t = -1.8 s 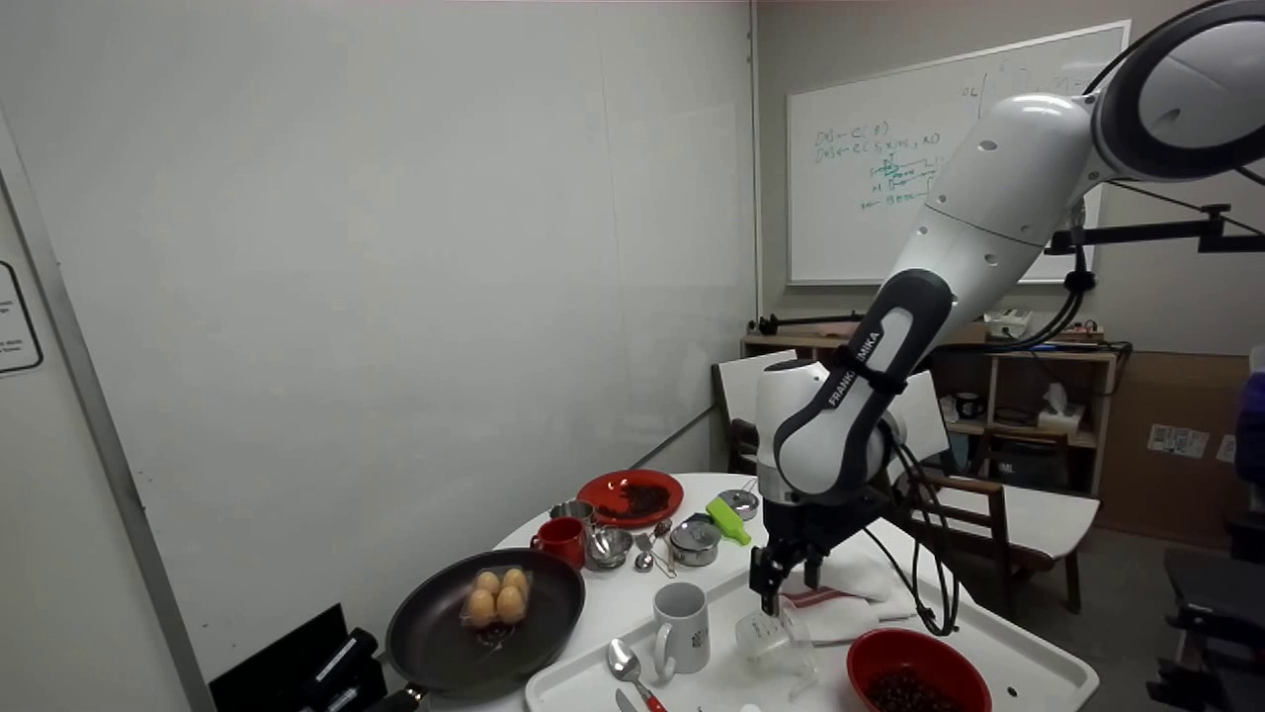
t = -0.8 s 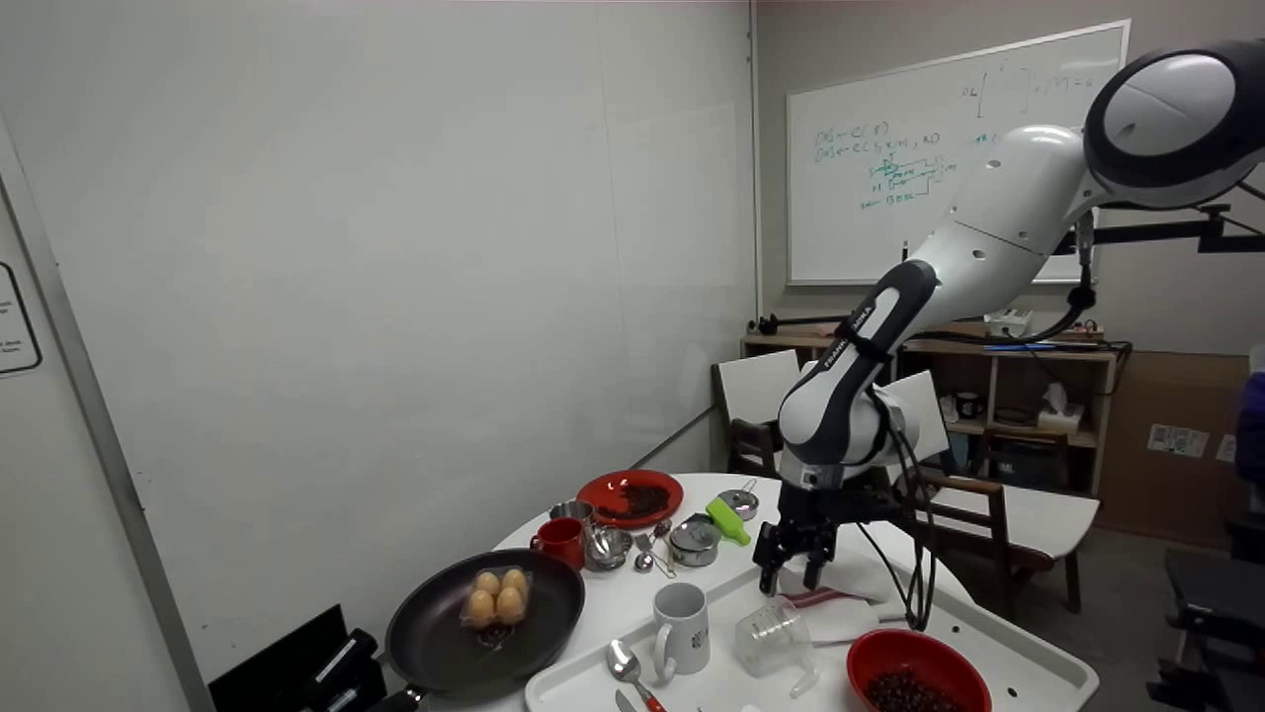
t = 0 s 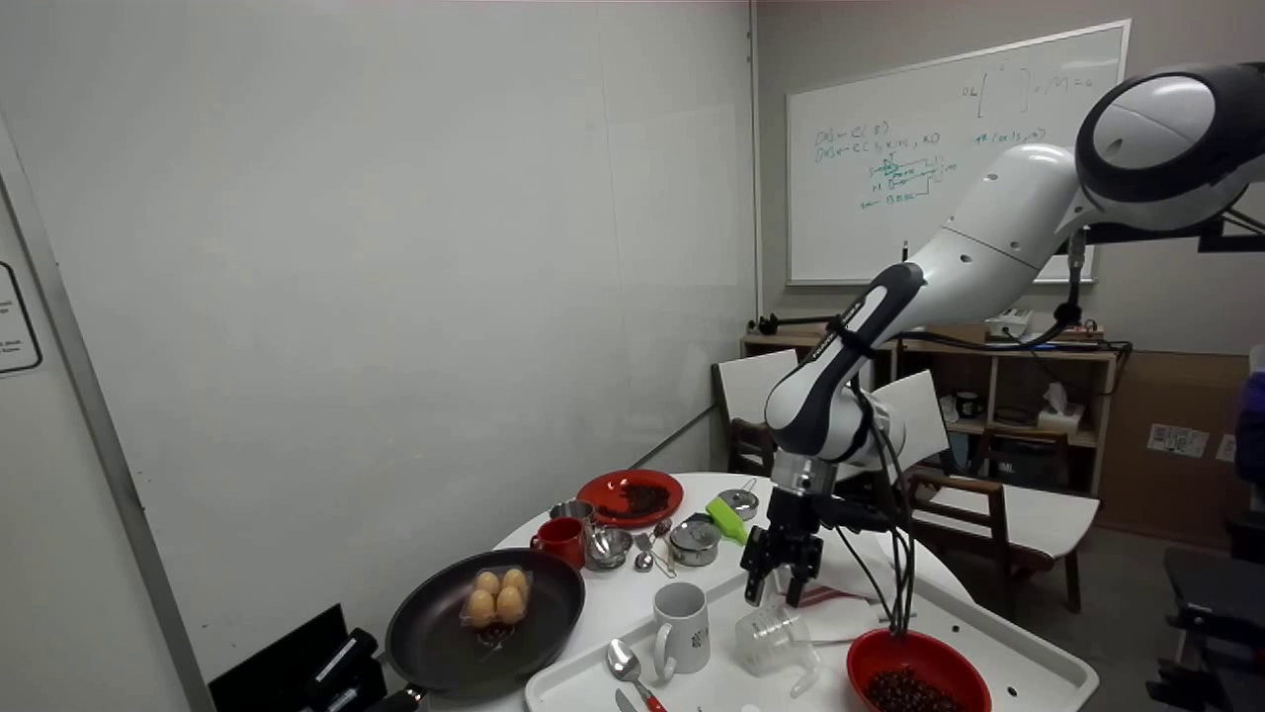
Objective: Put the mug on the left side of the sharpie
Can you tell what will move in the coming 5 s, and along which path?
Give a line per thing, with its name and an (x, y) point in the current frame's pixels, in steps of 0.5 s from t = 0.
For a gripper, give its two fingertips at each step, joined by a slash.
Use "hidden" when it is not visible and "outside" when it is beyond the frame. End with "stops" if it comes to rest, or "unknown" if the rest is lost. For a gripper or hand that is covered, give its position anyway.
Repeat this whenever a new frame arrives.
clear plastic measuring mug: (773, 637) (776, 632) (778, 632) (779, 633) (776, 636) (773, 642) (769, 647) (779, 650) (790, 653) stops
gripper: (792, 607)/(754, 608) (796, 602)/(758, 602) (793, 594)/(755, 593) (796, 580)/(758, 579) (805, 596)/(770, 595) (780, 615)/(765, 616) (791, 620)/(762, 622) (794, 618)/(757, 620) (772, 576)/(739, 579) (773, 576)/(753, 586) (790, 587)/(793, 603)

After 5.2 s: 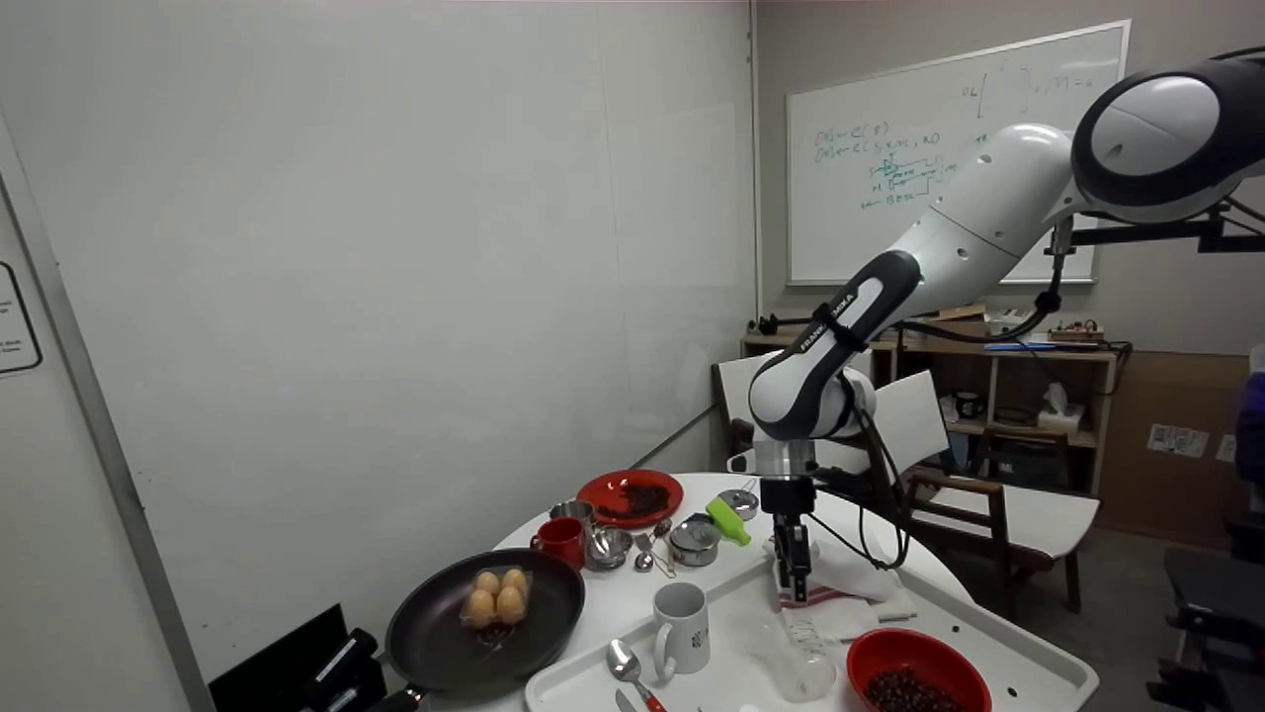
clear plastic measuring mug: (797, 655) (797, 655) (789, 644) (782, 632) (765, 601) (761, 589) (760, 590) (762, 610) (764, 632) (768, 658) (770, 659)
gripper: (790, 589)/(801, 606) (792, 614)/(816, 632) (796, 643)/(816, 656) (796, 637)/(799, 639) (768, 604)/(769, 606) (744, 587)/(744, 590) (761, 601)/(761, 605) (761, 617)/(763, 621) (766, 641)/(767, 645) (758, 671)/(762, 678) (748, 638)/(764, 670)

